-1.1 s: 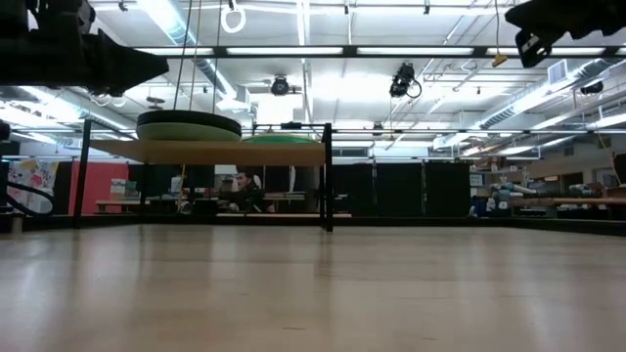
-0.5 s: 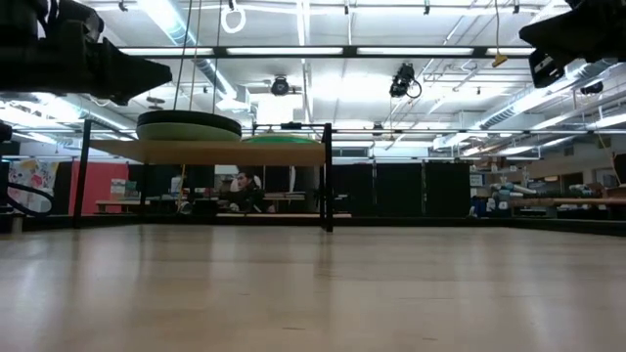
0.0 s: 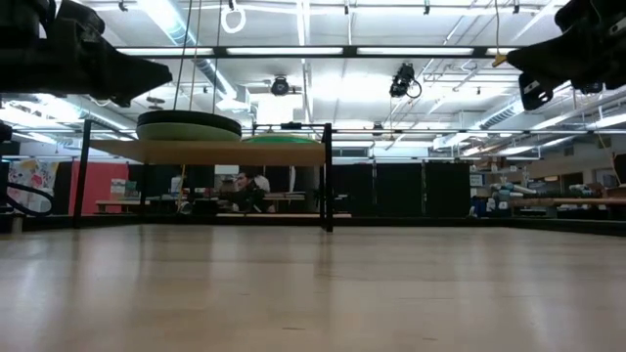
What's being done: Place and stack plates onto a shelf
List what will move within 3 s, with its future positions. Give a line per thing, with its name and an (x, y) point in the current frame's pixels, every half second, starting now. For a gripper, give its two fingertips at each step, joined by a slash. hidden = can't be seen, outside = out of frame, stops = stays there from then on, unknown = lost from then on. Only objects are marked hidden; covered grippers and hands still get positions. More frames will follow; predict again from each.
robot's left gripper: (172, 78)/(169, 72) (172, 95)/(168, 89) (171, 103)/(167, 97) (172, 102)/(168, 96) (173, 91)/(170, 84) stops
robot's right gripper: (507, 59)/(506, 60) (502, 80)/(501, 81) stops

